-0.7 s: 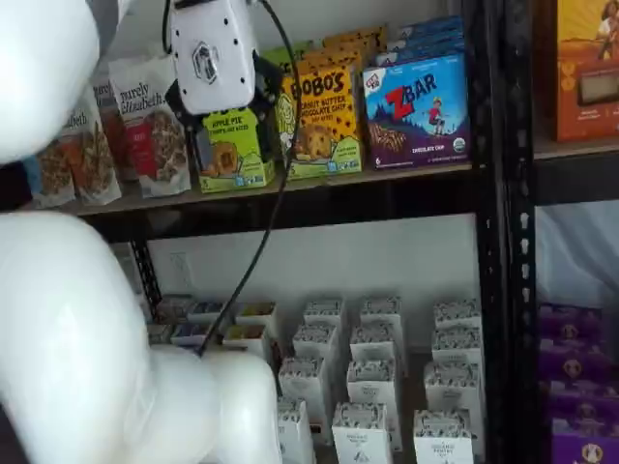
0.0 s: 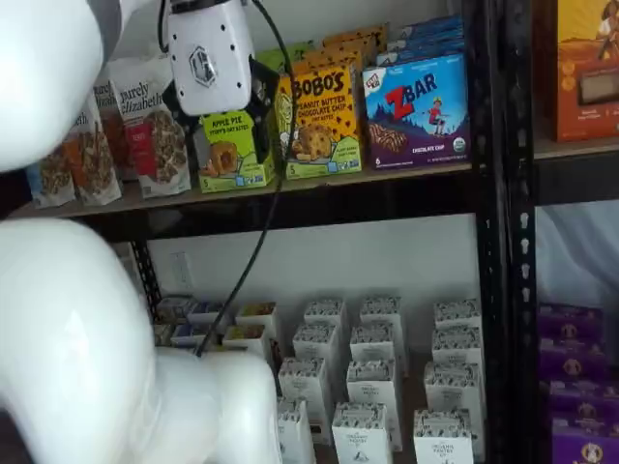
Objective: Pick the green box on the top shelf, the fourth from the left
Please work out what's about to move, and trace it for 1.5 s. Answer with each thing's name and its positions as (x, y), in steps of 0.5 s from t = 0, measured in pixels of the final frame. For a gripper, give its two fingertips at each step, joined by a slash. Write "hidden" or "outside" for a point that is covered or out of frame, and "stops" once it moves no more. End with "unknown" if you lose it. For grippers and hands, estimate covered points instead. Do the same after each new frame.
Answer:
white gripper with black fingers: (196, 171)/(261, 163) (196, 172)/(257, 162) (200, 165)/(255, 155) (205, 155)/(254, 144)

